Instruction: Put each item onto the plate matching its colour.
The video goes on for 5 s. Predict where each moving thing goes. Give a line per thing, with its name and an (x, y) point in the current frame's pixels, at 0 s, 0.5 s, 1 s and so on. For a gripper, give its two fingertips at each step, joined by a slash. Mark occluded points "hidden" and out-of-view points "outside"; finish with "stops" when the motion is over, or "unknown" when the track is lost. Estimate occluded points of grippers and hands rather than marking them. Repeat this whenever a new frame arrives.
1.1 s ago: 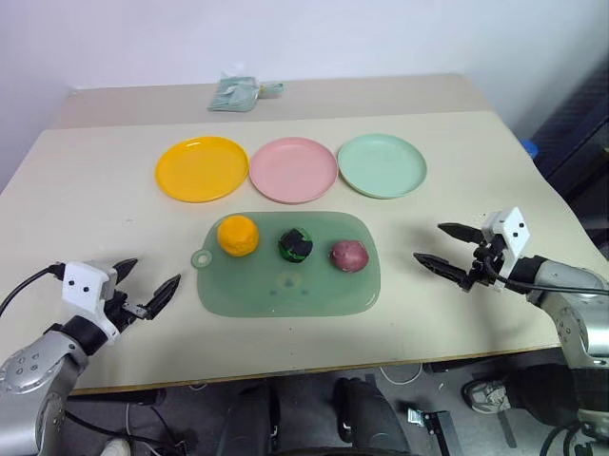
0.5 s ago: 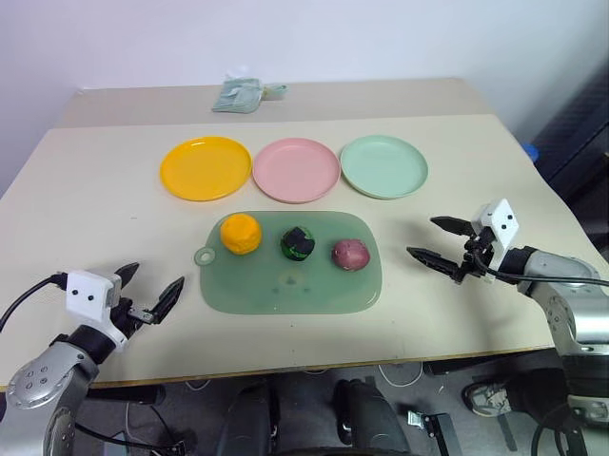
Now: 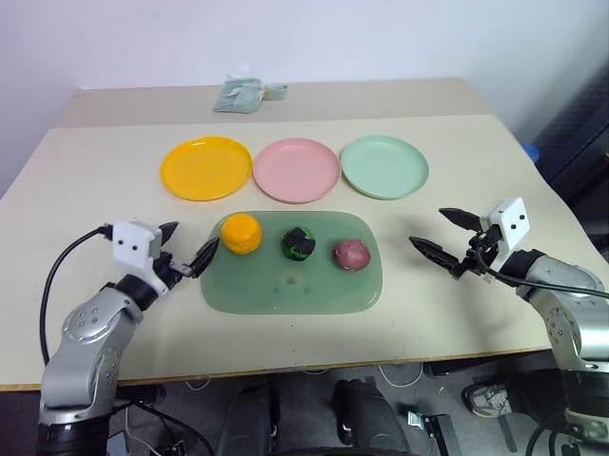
yellow-orange dough ball: (241, 234) (238, 231) (237, 232) (213, 188) (203, 164) (210, 170) (214, 173) (209, 174) stops
left gripper: (179, 222)/(220, 237) (218, 212)/(254, 230) (225, 217)/(255, 233) (199, 180)/(230, 189) (182, 154)/(219, 157) (181, 151)/(228, 154) (218, 191)/(254, 210) (230, 214)/(261, 241) (207, 256)/(233, 291) (214, 266)/(239, 301) (222, 272)/(245, 308)
right gripper: (409, 237)/(438, 210) (348, 262)/(372, 223) (334, 271)/(360, 231) (326, 267)/(352, 225) (322, 256)/(349, 215) (322, 244)/(352, 207) (325, 242)/(355, 207) (314, 245)/(340, 207) (285, 253)/(310, 219) (283, 251)/(306, 223) (282, 248)/(303, 226)

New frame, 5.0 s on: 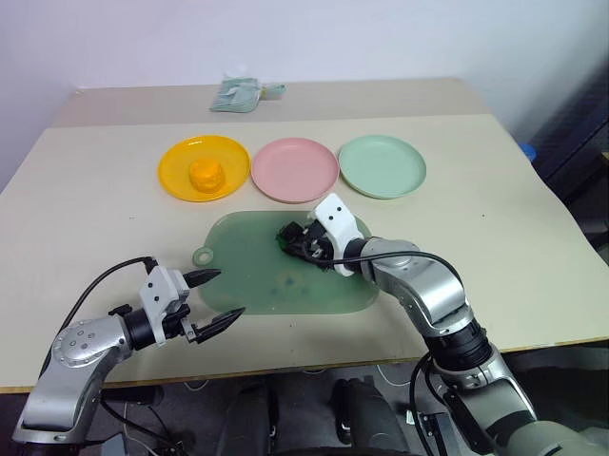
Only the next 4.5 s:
green and black ball: (293, 239) (364, 181) (386, 170) (396, 177) (401, 180) (400, 179) (399, 179) (399, 179) (396, 178) (394, 178)
purple-red potato: hidden (361, 254) (360, 254) (363, 254) (365, 255) (357, 233) (328, 189) (303, 176) (297, 184) (298, 184)
left gripper: (222, 272)/(245, 308) (248, 263)/(272, 300) (258, 259)/(283, 297) (264, 259)/(288, 298) (267, 259)/(291, 299) (266, 258)/(289, 298) (254, 250)/(280, 286) (235, 238)/(268, 268) (203, 235)/(239, 262) (166, 240)/(205, 265)
right gripper: (282, 248)/(303, 226) (351, 185)/(371, 163) (363, 200)/(381, 173) (357, 253)/(372, 217) (349, 268)/(366, 235) (337, 243)/(355, 215) (309, 194)/(331, 169) (294, 169)/(319, 146) (339, 199)/(367, 174) (396, 244)/(421, 215)

